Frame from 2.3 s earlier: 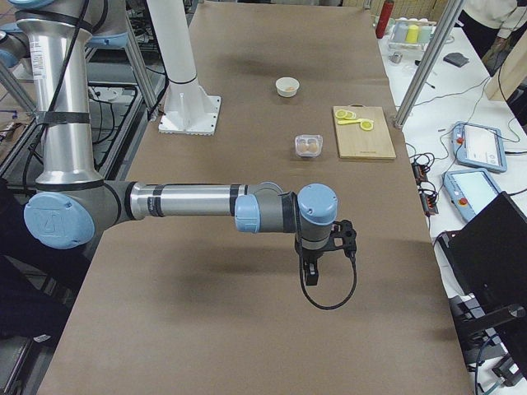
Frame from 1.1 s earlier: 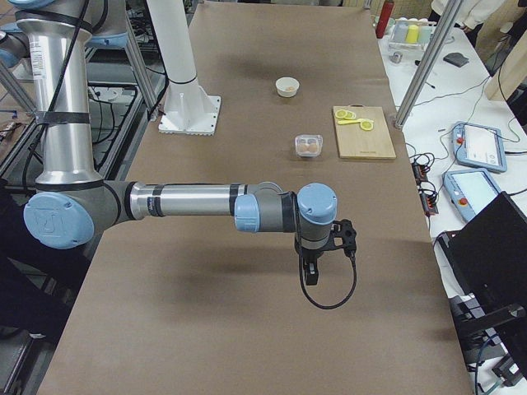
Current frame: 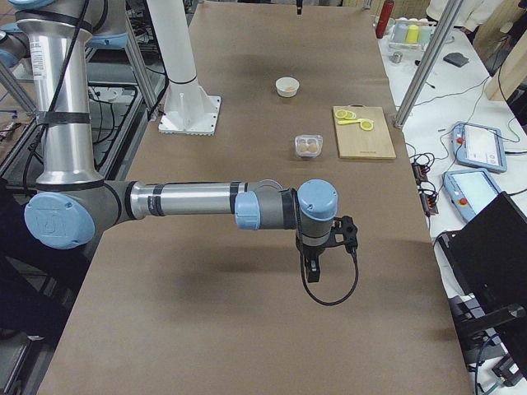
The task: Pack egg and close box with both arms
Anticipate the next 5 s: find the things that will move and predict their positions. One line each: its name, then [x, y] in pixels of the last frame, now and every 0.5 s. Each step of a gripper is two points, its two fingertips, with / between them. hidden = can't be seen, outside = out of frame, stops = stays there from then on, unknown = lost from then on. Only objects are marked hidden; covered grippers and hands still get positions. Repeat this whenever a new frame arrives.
robot's left gripper: [300, 13]/[299, 18] [299, 30]/[298, 34] [299, 50]/[300, 52] [293, 54]/[295, 59] [289, 55]/[291, 62] [293, 63]/[292, 72] [295, 68]/[294, 78] [297, 73]/[296, 82] [298, 78]/[297, 87] [292, 80]/[293, 89] [289, 79]/[290, 87]

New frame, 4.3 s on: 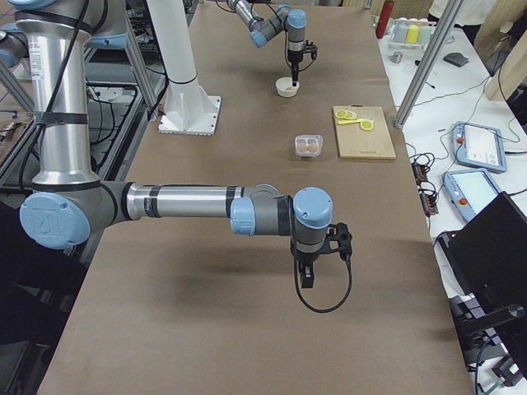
robot's left gripper: [294, 81]/[294, 89] [291, 79]/[292, 87] [287, 79]/[290, 87] [284, 82]/[287, 89] [280, 86]/[283, 94] [280, 87]/[283, 95] [282, 85]/[285, 93] [284, 85]/[287, 92] stops

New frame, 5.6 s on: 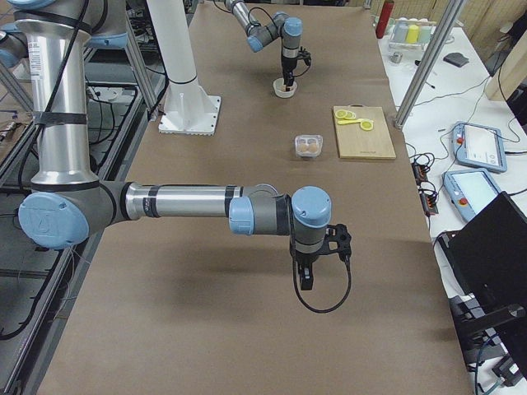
brown egg: [287, 89] [286, 84] [286, 79] [289, 77] [295, 80] [302, 85] [307, 91] [307, 100] [308, 110] [306, 118] [303, 126]
robot's left gripper: [286, 89]/[287, 94] [286, 89]/[288, 94] [285, 80]/[287, 85] [288, 77]/[289, 81] [295, 81]/[297, 86] [302, 86]/[304, 91] [307, 91]/[310, 96] [309, 102]/[312, 106] [308, 110]/[311, 115] [305, 119]/[307, 123] [303, 126]/[304, 130]

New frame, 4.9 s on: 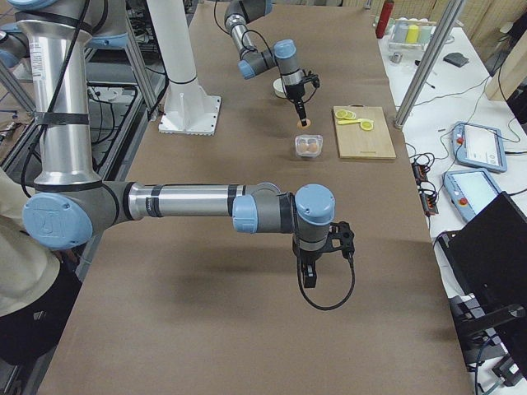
brown egg: [304, 124] [301, 129] [298, 133] [302, 132] [308, 130] [311, 129] [310, 131] [309, 133] [307, 135] [305, 137] [306, 139]
robot's left gripper: [303, 124]/[305, 128] [300, 130]/[301, 134] [297, 135]/[298, 139] [300, 134]/[301, 138] [307, 130]/[308, 135] [311, 130]/[312, 134] [311, 132]/[311, 136] [308, 134]/[308, 138] [306, 134]/[306, 139] stops

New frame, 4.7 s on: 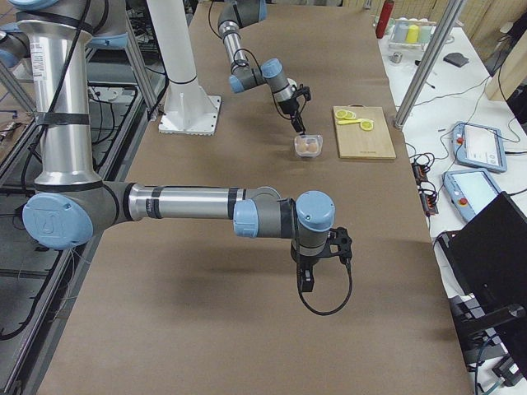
robot's left gripper: [304, 134]/[304, 140] [305, 132]/[305, 138] [310, 119]/[310, 127] [313, 100]/[312, 107] [313, 81]/[311, 87] [314, 65]/[313, 72] [320, 49]/[318, 56] [322, 38]/[321, 45] [325, 25]/[322, 33] [328, 11]/[324, 20] [330, 1]/[324, 11]
robot's right gripper: [301, 257]/[304, 287] [299, 258]/[302, 288] [298, 259]/[301, 289] [298, 259]/[301, 288] [298, 258]/[302, 288] [298, 258]/[302, 288] [298, 258]/[302, 287] [298, 258]/[301, 287] [298, 257]/[301, 287] [297, 250]/[300, 280] [298, 236]/[300, 262]

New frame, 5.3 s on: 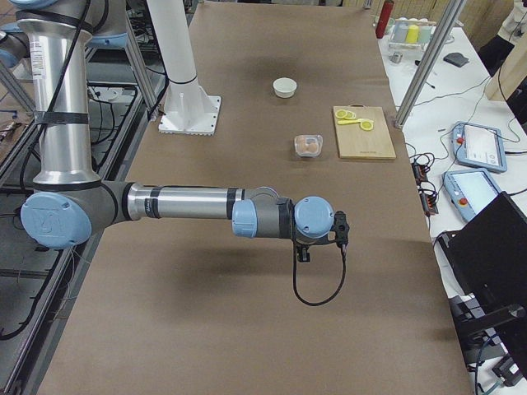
robot's left gripper: outside/[322, 7] outside/[317, 4] outside/[312, 4] stops
robot's right gripper: [299, 229]/[301, 252] [300, 224]/[301, 233] [305, 221]/[305, 221] [309, 200]/[309, 200] [309, 186]/[309, 186] [311, 175]/[311, 175] [317, 166]/[317, 166] [316, 156]/[316, 156] [313, 155]/[313, 155] [317, 150]/[317, 150] [316, 145]/[316, 145]

